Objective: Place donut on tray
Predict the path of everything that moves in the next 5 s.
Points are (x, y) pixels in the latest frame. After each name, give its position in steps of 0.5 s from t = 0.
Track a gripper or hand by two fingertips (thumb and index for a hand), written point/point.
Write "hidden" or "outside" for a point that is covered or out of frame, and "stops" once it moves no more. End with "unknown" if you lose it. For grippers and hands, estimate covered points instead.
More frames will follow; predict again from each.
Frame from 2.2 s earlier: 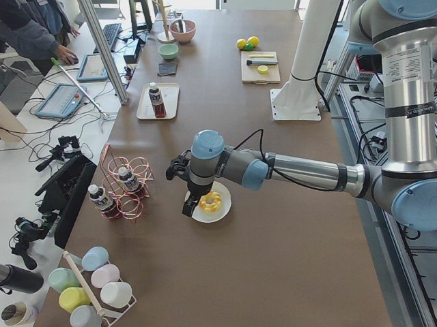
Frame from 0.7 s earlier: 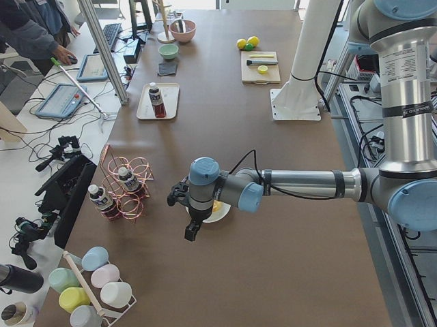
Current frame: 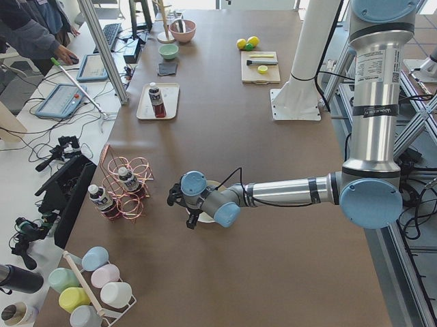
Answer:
white round plate: (208, 202) (209, 199) (210, 196) (211, 193) (211, 193) (212, 192) (213, 182) (214, 156) (216, 130) (221, 104) (225, 79)
yellow glazed donut: (210, 202) (211, 199) (211, 196) (212, 194) (213, 194) (214, 193) (215, 183) (216, 156) (217, 130) (222, 106) (226, 81)
hand on the right: (74, 36)/(80, 34) (74, 36)/(80, 34) (74, 36)/(80, 34) (74, 36)/(80, 34) (75, 35)/(81, 34) (79, 32)/(86, 33) (86, 29)/(93, 32) (98, 28)/(106, 30) (106, 27)/(113, 29) (95, 28)/(104, 28) (83, 29)/(94, 28)
robot's left gripper: (192, 225)/(199, 207) (199, 223)/(204, 210) (200, 214)/(205, 202) (198, 217)/(202, 206) (198, 216)/(201, 209) (200, 216)/(202, 209) (203, 212)/(203, 212) (204, 185)/(205, 184) (213, 145)/(214, 144) (219, 109)/(219, 109) (226, 85)/(226, 85)
robot's right gripper: (227, 6)/(225, 2) (229, 7)/(227, 4) (230, 7)/(227, 4) (230, 8)/(228, 4) (231, 8)/(229, 5) (231, 8)/(229, 5) (231, 8)/(229, 5) (221, 7)/(220, 4) (213, 11)/(214, 8) (218, 17)/(219, 15) (221, 23)/(221, 21)

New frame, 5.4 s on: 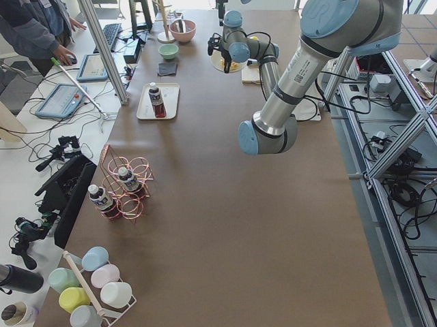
white round plate: (229, 59) (229, 55) (230, 51) (230, 49) (230, 48) (228, 48) (224, 50) (219, 52) (205, 58) (180, 69) (166, 80)
yellow glazed donut: (229, 63) (230, 58) (230, 55) (231, 52) (231, 51) (229, 52) (224, 53) (219, 54) (204, 60) (178, 71) (162, 82)
hand on the left: (71, 55)/(76, 59) (71, 55)/(76, 58) (71, 51)/(76, 55) (71, 46)/(77, 51) outside outside outside outside (72, 42)/(77, 47) (71, 51)/(76, 55) (71, 55)/(76, 59)
robot's left gripper: (226, 76)/(226, 75) (227, 70)/(227, 69) (227, 65)/(227, 65) (227, 63)/(227, 62) (228, 62)/(228, 61) (228, 61)/(228, 61) (227, 65)/(228, 59) (227, 71)/(229, 58) (229, 77)/(230, 63) (226, 84)/(226, 69) (222, 91)/(222, 77)
robot's right gripper: (221, 27)/(221, 25) (221, 33)/(222, 32) (224, 39)/(225, 38) (226, 41)/(227, 40) (227, 41)/(227, 41) (228, 41)/(228, 41) (228, 40)/(228, 40) (228, 41)/(228, 41) (215, 47)/(215, 47) (193, 59)/(193, 59) (176, 74)/(176, 74)

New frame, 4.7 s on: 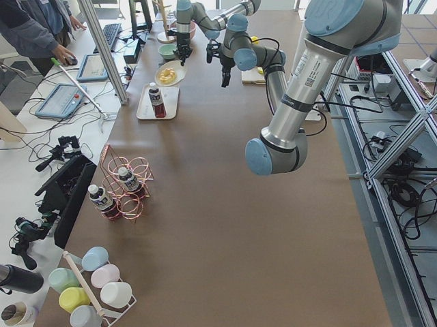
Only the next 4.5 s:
white round plate: (170, 74) (163, 85) (161, 89) (159, 92) (158, 95) stops
yellow glazed donut: (167, 76) (159, 86) (158, 89) (157, 92) stops
reacher stick with green handle: (80, 89) (80, 89) (75, 86) (69, 84) (64, 81) (56, 55) (48, 28) (42, 8) hidden hidden
hand on the left: (71, 55)/(76, 59) (71, 55)/(76, 59) (62, 53)/(64, 57) (51, 51)/(50, 56) (41, 49)/(37, 55) (46, 35)/(44, 41) (51, 21)/(51, 26) (55, 11)/(57, 16) outside outside
hand on the right: (75, 31)/(86, 29) (75, 31)/(86, 29) (72, 30)/(81, 29) (68, 29)/(75, 30) (65, 27)/(69, 30) outside outside outside outside outside
robot's left gripper: (223, 87)/(224, 72) (220, 93)/(220, 79) (217, 96)/(217, 82) (217, 96)/(217, 83) (213, 100)/(215, 88) (196, 117)/(202, 105) (182, 147)/(191, 132) (181, 179)/(190, 162) (182, 189)/(193, 170) (184, 190)/(194, 170)
robot's right gripper: (183, 66)/(184, 66) (174, 79)/(174, 79) (173, 87)/(173, 87) (170, 88)/(174, 89) (171, 79)/(182, 77) (181, 51)/(188, 47) (190, 23)/(192, 19) (198, 2)/outside outside outside

